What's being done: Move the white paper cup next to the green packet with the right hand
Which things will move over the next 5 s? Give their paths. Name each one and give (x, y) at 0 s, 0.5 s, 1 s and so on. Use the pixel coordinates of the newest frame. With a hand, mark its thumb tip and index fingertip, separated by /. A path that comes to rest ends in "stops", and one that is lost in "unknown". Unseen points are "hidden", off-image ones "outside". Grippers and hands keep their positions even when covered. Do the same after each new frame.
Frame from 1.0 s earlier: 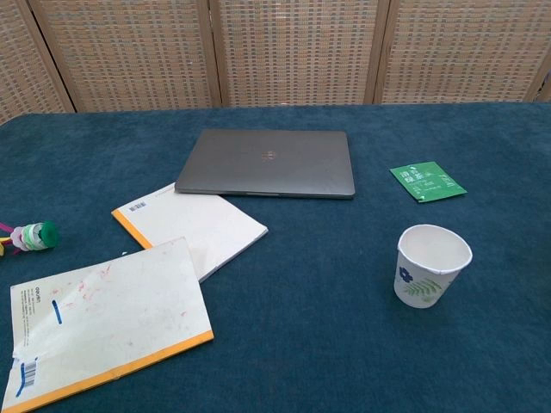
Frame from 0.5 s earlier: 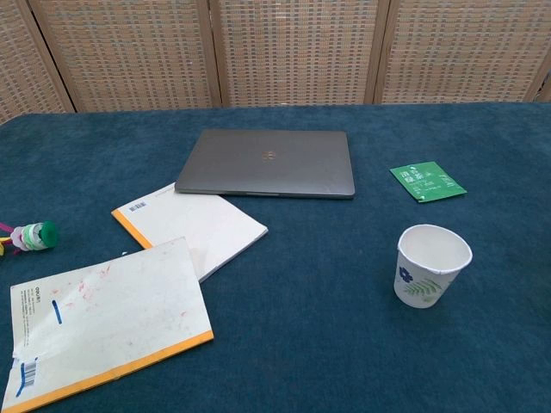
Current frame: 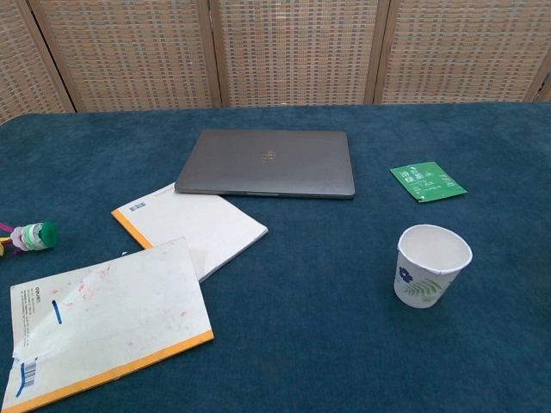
white paper cup: (430, 266) (430, 266) (430, 266) (430, 266) (431, 266) (427, 257) (405, 221) (377, 220) (381, 225) (412, 220) (403, 206)
robot hand: outside (549, 232)/(537, 125) (486, 272)/(442, 174) (453, 291)/(408, 208) (440, 291)/(408, 224) (432, 278)/(415, 226) (410, 238)/(401, 186) (381, 233)/(383, 188) (383, 237)/(388, 195) (420, 237)/(410, 183) (406, 240)/(390, 179)

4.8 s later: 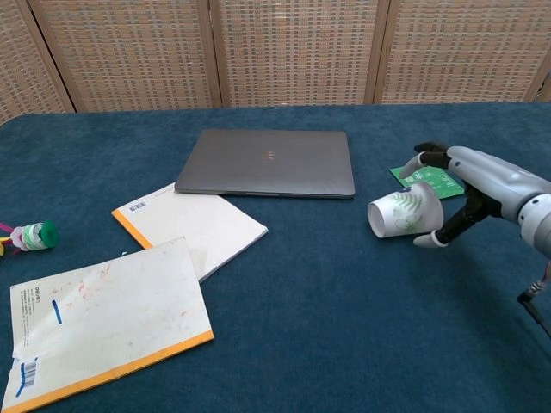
white paper cup: (407, 212) (397, 198) (402, 207) (405, 212) (396, 202) (392, 200) (398, 210) (412, 220) (427, 218) (449, 213) (452, 214)
robot hand: (414, 242)/(400, 177) (393, 238)/(375, 181) (382, 230)/(368, 182) (384, 233)/(372, 193) (374, 223)/(366, 184) (365, 214)/(366, 178) (365, 210)/(376, 178) (388, 218)/(396, 186) (417, 213)/(426, 181) (449, 212)/(449, 167) (479, 203)/(476, 129)

